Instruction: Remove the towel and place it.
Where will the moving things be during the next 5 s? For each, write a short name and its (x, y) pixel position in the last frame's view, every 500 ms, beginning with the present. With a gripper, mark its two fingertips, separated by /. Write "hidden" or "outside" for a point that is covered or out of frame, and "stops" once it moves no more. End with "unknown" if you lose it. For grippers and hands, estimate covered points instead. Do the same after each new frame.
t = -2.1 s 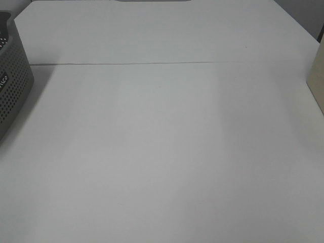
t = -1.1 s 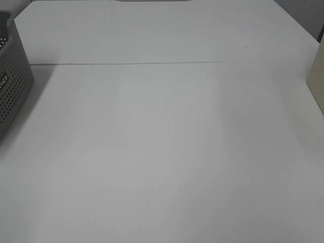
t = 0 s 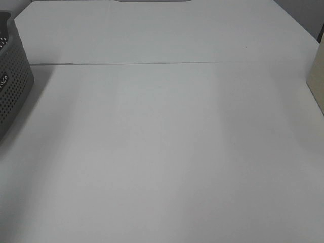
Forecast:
dark navy towel: hidden hidden hidden hidden hidden hidden hidden hidden (16, 38) (44, 42) (72, 46)

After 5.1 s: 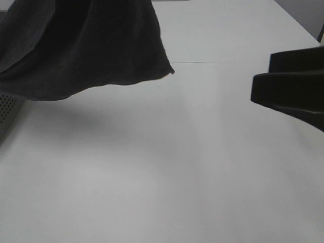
dark navy towel: (76, 47) (88, 52) (90, 47) (95, 45) (100, 43) (138, 39) (225, 85) (198, 60) (171, 35) (153, 31) (155, 31)
right gripper: (252, 89)/(270, 64) (204, 59)/(214, 49) (155, 68)/(167, 60) (162, 62)/(165, 59) (165, 63)/(167, 60) outside outside outside outside outside outside

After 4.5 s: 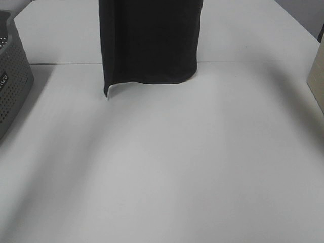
dark navy towel: (151, 30) (155, 31) (160, 31) (161, 31) (153, 39) (152, 68) (155, 110) (156, 154) (157, 175) stops
left gripper: outside outside outside outside outside outside (14, 121)/(17, 117) (17, 204)/(20, 201) outside outside outside
right gripper: outside outside outside outside outside (268, 36)/(264, 31) (282, 100)/(278, 95) (286, 192)/(281, 187) outside outside outside

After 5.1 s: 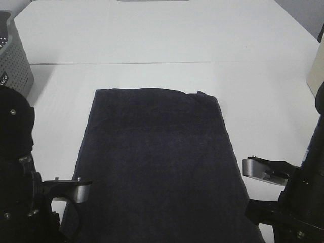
left gripper: outside outside outside (91, 179)/(128, 187) (82, 122)/(113, 121) (76, 101)/(102, 97) (84, 102)/(107, 99) (98, 103)/(119, 99) (110, 103)/(125, 101) (114, 105)/(117, 104) (111, 93)/(114, 91)
right gripper: outside outside outside (261, 149)/(233, 139) (250, 111)/(225, 99) (233, 94)/(211, 84) (221, 95)/(201, 87) (211, 98)/(194, 92) (202, 100)/(189, 97) (195, 101)/(192, 101) (200, 84)/(197, 83)

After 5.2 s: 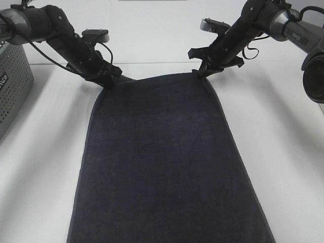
dark navy towel: (163, 172) (166, 163) (168, 157) (169, 158) (169, 156) (169, 157) stops
left gripper: (109, 88)/(112, 86) (117, 62)/(121, 59) (120, 60)/(123, 58) (122, 68)/(125, 65) (126, 65)/(130, 63) (127, 62)/(130, 59) (127, 58)/(130, 55) (132, 60)/(135, 57) (132, 61)/(136, 58) (133, 57)/(137, 53) (134, 52)/(138, 48)
right gripper: (201, 77)/(198, 75) (206, 61)/(203, 59) (207, 50)/(204, 47) (207, 59)/(204, 57) (207, 54)/(204, 52) (204, 54)/(199, 51) (209, 43)/(204, 36) (203, 61)/(199, 58) (203, 62)/(198, 60) (213, 52)/(203, 50) (222, 42)/(208, 41)

